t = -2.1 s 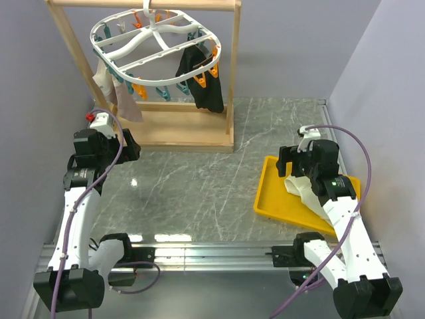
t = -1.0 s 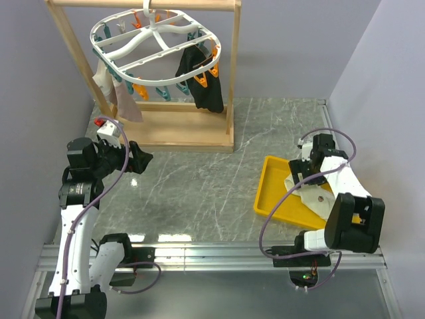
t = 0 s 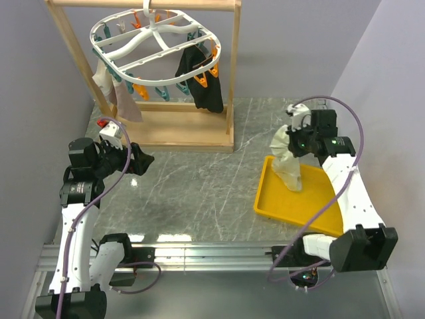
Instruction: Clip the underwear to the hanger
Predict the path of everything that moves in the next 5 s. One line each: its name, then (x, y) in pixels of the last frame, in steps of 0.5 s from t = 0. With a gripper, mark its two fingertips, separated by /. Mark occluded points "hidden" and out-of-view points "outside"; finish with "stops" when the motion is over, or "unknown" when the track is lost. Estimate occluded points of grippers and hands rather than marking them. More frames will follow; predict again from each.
pale green underwear: (286, 160) (252, 183) (249, 189) (261, 183) (235, 183) (227, 194) (227, 194) (227, 194) (226, 192) (223, 189) (221, 191)
yellow tray: (307, 197) (307, 197) (307, 198) (316, 201) stops
robot's left gripper: (132, 151)/(153, 157) (132, 150)/(152, 156) (131, 148)/(152, 155) (132, 148)/(152, 155) (136, 155)/(155, 163) (144, 163)/(159, 167) (176, 186)/(185, 190) (189, 189)/(195, 192) (196, 185)/(196, 185) (187, 188)/(187, 188) (183, 193)/(183, 193)
robot's right gripper: (289, 148)/(289, 148) (237, 175)/(237, 175) (244, 194)/(244, 194) (260, 187)/(260, 187) (216, 190)/(216, 190) (213, 184)/(222, 173) (235, 180)/(245, 174) (239, 180)/(249, 174) (243, 175)/(251, 171) (237, 171)/(244, 168) (236, 175)/(243, 173)

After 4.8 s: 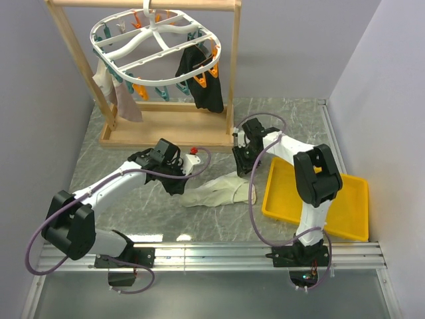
pale green underwear: (221, 191) (221, 191) (221, 191) (218, 173) (212, 174) (201, 186) (196, 186) (198, 198) (193, 206) (190, 195) (189, 193)
robot's left gripper: (183, 193)/(183, 193) (184, 192)/(184, 192) (184, 191)/(184, 191) (180, 164)/(180, 164) (166, 181)/(166, 181) (158, 193)/(158, 193) (159, 175)/(159, 175) (156, 189)/(156, 189) (160, 186)/(160, 186) (156, 172)/(156, 172) (152, 158)/(162, 169)
robot's right gripper: (238, 175)/(244, 173) (232, 174)/(238, 172) (236, 170)/(236, 170) (254, 140)/(254, 140) (250, 168)/(250, 168) (231, 176)/(231, 176) (229, 158)/(229, 158) (231, 189)/(231, 189) (223, 174)/(223, 174) (221, 162)/(221, 162) (224, 149)/(235, 143)

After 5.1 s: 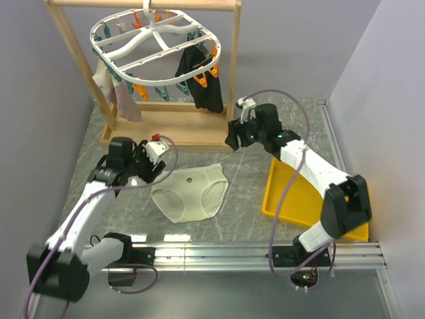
robot's left gripper: (152, 159)/(161, 172) (150, 150)/(163, 160) (123, 92)/(134, 92) (128, 87)/(134, 86) (130, 86)/(135, 85) (134, 85)/(138, 85) (138, 86)/(138, 86) (139, 86)/(139, 86) (138, 88)/(141, 88) (126, 94)/(140, 95) (137, 90)/(149, 91)
robot's right gripper: (225, 142)/(237, 136) (227, 130)/(239, 118) (187, 133)/(196, 112) (146, 123)/(154, 105) (144, 112)/(153, 99) (144, 110)/(153, 98) (141, 107)/(150, 96) (139, 105)/(147, 95) (142, 100)/(145, 97) stops

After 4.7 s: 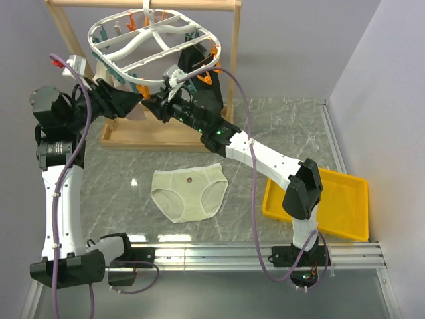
robot's left gripper: (130, 93)/(142, 94) (138, 88)/(148, 88) (140, 88)/(150, 87) (146, 86)/(146, 86) stops
robot's right gripper: (142, 101)/(144, 98) (142, 101)/(145, 98) (141, 102)/(144, 99) (141, 102)/(144, 99) (149, 127)/(156, 117) (164, 169)/(172, 153) (154, 181)/(167, 170) (152, 181)/(166, 171) (157, 184)/(171, 174) (163, 183)/(173, 176) (170, 178)/(170, 178)

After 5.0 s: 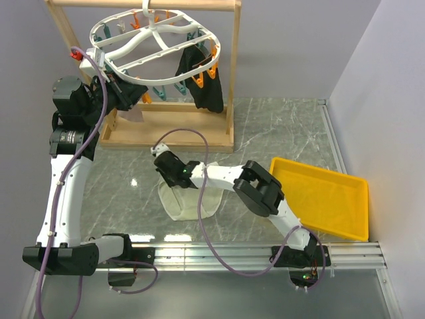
pale green underwear: (190, 192) (187, 184) (178, 172) (171, 156) (169, 143) (174, 140) (172, 140) stops
robot's right gripper: (171, 178)/(171, 178) (176, 165)/(176, 165) (172, 147)/(172, 147) (164, 132)/(164, 132) (163, 120)/(163, 120) (164, 117)/(164, 117) (162, 118)/(162, 118) (160, 115)/(160, 115) (159, 115)/(159, 115) stops

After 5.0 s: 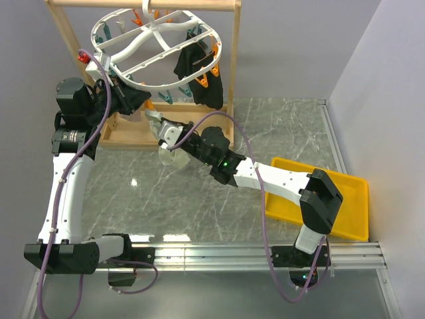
pale green underwear: (169, 141) (168, 138) (171, 135) (169, 131) (168, 129) (168, 129) (169, 129) (166, 132) stops
robot's left gripper: (149, 93)/(149, 93) (149, 93)/(149, 93) (148, 94)/(148, 94) (147, 94)/(147, 94) (146, 94)/(147, 94) (144, 93)/(149, 94) (140, 96)/(153, 97) (133, 96)/(151, 98) (130, 106)/(146, 105) (135, 125)/(149, 124) (142, 146)/(155, 148)
robot's right gripper: (159, 118)/(159, 118) (159, 116)/(159, 116) (163, 111)/(163, 111) (161, 106)/(161, 106) (160, 105)/(160, 105) (160, 104)/(160, 104) (160, 104)/(160, 104) (158, 108)/(158, 108) (155, 125)/(164, 111) (165, 128)/(178, 112) (200, 137)/(210, 131)

